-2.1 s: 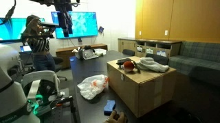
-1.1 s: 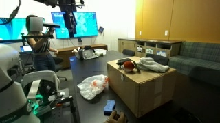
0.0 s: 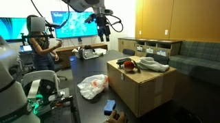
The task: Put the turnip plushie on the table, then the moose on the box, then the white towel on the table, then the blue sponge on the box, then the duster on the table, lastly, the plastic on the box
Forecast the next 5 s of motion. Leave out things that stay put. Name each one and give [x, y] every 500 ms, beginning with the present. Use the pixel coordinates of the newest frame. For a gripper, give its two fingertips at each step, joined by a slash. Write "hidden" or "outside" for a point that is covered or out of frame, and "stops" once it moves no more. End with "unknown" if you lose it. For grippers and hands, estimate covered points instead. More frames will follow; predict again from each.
red turnip plushie: [130, 66] [130, 66] [130, 66] [131, 67] [131, 67] [132, 67] [132, 67] [131, 67] [126, 73] [120, 90] [123, 106]
gripper: [108, 42]/[103, 42] [116, 49]/[110, 48] [122, 57]/[116, 55] [125, 61]/[119, 59] [128, 65]/[122, 63] [132, 67]/[125, 65] [131, 68]/[128, 67] [129, 66]/[128, 66] [122, 71]/[121, 70] [116, 90]/[117, 89] [121, 105]/[122, 103]

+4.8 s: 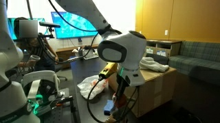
red turnip plushie: [120, 100] [126, 113] hidden hidden hidden hidden hidden hidden hidden hidden hidden
gripper: [118, 100]/[119, 98] [124, 113]/[125, 111] outside/[128, 122] outside/[129, 121] outside/[122, 116] [103, 120]/[112, 109] [107, 118]/[116, 108] [110, 122]/[119, 113] outside/[120, 119] outside outside

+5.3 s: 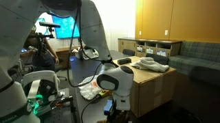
brown moose plushie: [114, 120] [104, 103] [102, 78] [111, 57] [118, 56] [120, 59] [122, 60] [124, 62] [124, 67] stops
gripper: [114, 121]/[115, 119] [105, 104]/[106, 102] [104, 77]/[105, 76] [113, 56]/[113, 56] [120, 55]/[120, 55] [121, 59]/[121, 59] [122, 60]/[123, 60] [125, 62]/[126, 61] [127, 62]/[128, 60] [131, 55]/[132, 53] [136, 48]/[133, 46]

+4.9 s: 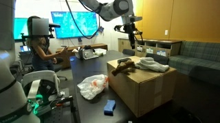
white towel: [151, 65] [151, 65] [151, 65] [151, 65] [151, 66] [151, 66] [150, 63] [149, 59] [147, 47] [140, 39] [123, 45]
gripper: [134, 49]/[133, 47] [140, 49]/[136, 47] [146, 56]/[141, 53] [151, 62]/[144, 59] [152, 66]/[145, 64] [150, 68]/[144, 66] [148, 66]/[146, 65] [147, 58]/[146, 57] [148, 44]/[146, 43] [140, 35]/[139, 35] [121, 42]/[121, 42]

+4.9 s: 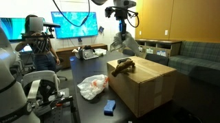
white towel: [125, 43] [107, 59] [92, 82] [90, 100] [98, 108] [104, 116] [108, 119] [110, 118] stops
gripper: [124, 40]/[123, 40] [104, 55]/[105, 55] [89, 79]/[91, 77] [88, 92]/[90, 91] [96, 99]/[99, 98] [103, 107]/[106, 107] [103, 112]/[109, 113] [101, 103]/[115, 103] [100, 89]/[112, 87] [96, 85]/[107, 84] [96, 90]/[107, 91]

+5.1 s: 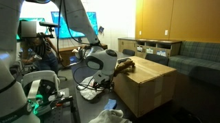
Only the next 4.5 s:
white towel: [110, 118] [110, 118] [110, 118] [110, 118] [110, 118] [110, 118] [110, 117] [110, 115] [109, 113] [106, 109]
gripper: [97, 92]/[108, 93] [101, 95]/[112, 95] [104, 99]/[115, 100] [106, 102]/[117, 103] [106, 104]/[118, 105] [108, 105]/[119, 106] [110, 105]/[118, 106] [113, 106]/[116, 106] [109, 104]/[111, 104] [103, 96]/[105, 96]

